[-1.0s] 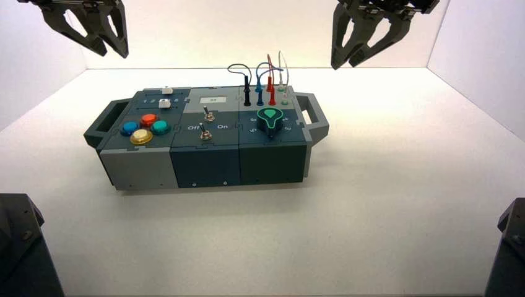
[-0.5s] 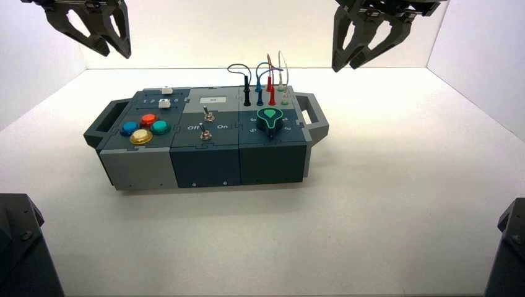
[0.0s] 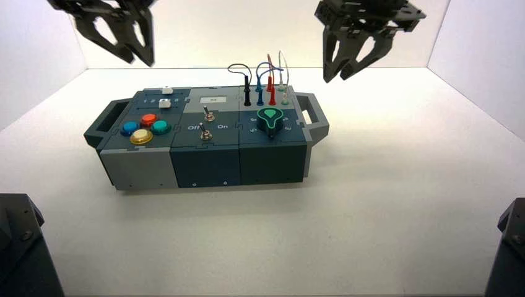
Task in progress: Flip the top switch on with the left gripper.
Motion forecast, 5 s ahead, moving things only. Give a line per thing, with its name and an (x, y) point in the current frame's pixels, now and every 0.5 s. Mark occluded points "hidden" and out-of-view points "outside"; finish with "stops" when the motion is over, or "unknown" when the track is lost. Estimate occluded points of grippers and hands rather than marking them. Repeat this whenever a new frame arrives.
robot's left gripper: (127, 46) (154, 63) (159, 80) (171, 90) (177, 95) (178, 97) (183, 94) (185, 101) (192, 100) (197, 102) (216, 107)
robot's right gripper: (344, 63) (340, 99) (337, 113) (336, 111) (336, 114) (335, 115) (334, 117) stops

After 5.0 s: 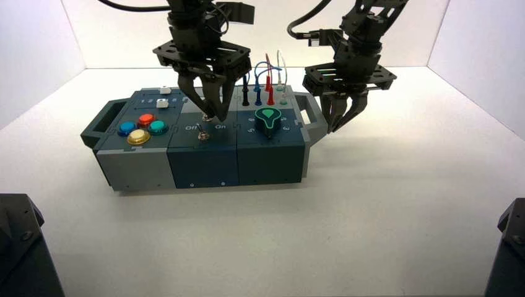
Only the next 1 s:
robot's left gripper: (215, 106) (210, 48) (162, 22)

